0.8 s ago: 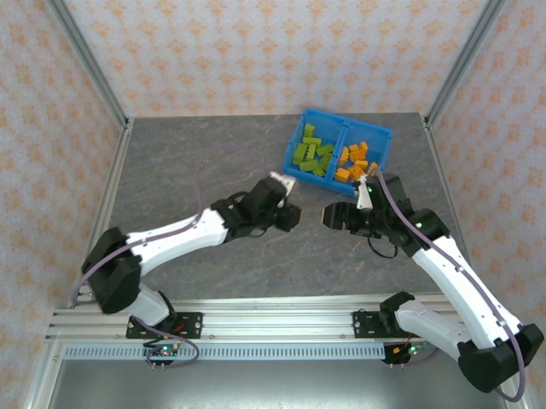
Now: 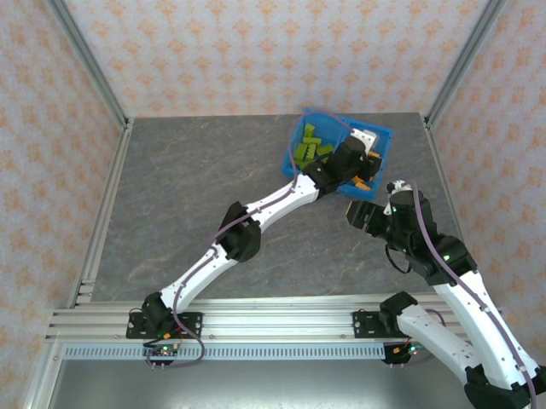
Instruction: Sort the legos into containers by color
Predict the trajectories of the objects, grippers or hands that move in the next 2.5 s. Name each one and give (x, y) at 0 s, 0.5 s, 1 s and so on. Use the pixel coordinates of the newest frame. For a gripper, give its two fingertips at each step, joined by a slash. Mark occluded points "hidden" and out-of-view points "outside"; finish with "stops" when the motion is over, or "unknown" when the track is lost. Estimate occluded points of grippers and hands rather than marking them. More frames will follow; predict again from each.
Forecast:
robot's left gripper: (366, 154)/(376, 158) (355, 149)/(373, 157) (268, 162)/(297, 176) (188, 190)/(221, 198) (161, 203)/(191, 202) (166, 193)/(196, 192)
robot's right gripper: (353, 207)/(376, 214) (361, 205)/(385, 214) (383, 208)/(414, 224) (395, 200)/(422, 216) (381, 189)/(408, 200) (380, 189)/(408, 200)

